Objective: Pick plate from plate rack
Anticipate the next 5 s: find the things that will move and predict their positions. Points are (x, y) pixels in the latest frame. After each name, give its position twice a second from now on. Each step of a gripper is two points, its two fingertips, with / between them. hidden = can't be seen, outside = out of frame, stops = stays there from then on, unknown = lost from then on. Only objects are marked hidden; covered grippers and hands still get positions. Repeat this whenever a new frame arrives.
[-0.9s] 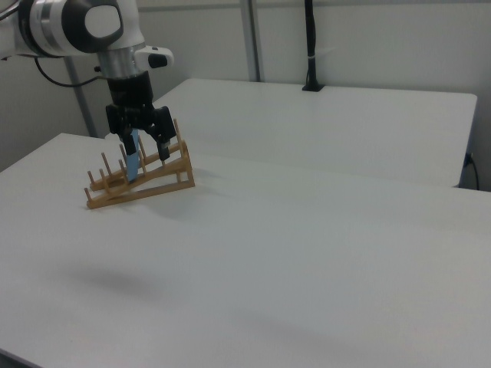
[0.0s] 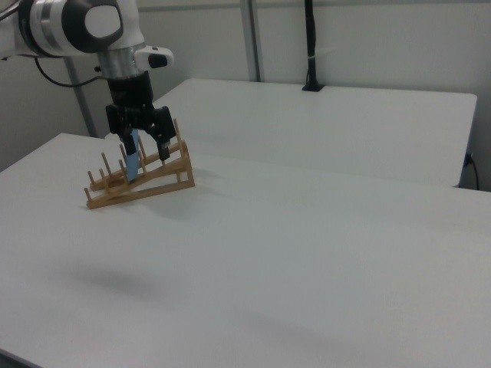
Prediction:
blue plate: (132, 146) (132, 146) (132, 146) (132, 146) (132, 146) (132, 146) (132, 146) (132, 144) (133, 138) (132, 133) (132, 127)
black robot gripper: (131, 154)/(164, 159) (121, 143)/(153, 146) (111, 132)/(141, 133) (110, 129)/(136, 130) (117, 134)/(135, 134) (121, 138)/(134, 137) (125, 140)/(132, 139) (127, 141)/(132, 139) (130, 138)/(134, 135) (133, 134)/(137, 131) (137, 129)/(141, 127)

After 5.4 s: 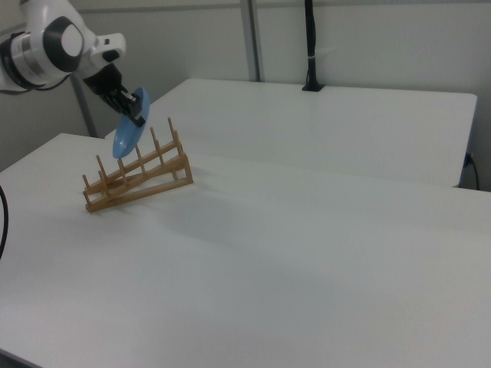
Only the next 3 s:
blue plate: (131, 123) (122, 172) (113, 221) (123, 257) (129, 278) stops
black robot gripper: (140, 127)/(143, 123) (146, 167)/(151, 165) (152, 207)/(158, 207) (163, 240)/(168, 240) (165, 242)/(175, 242) (154, 202)/(175, 202) (143, 162)/(174, 163)

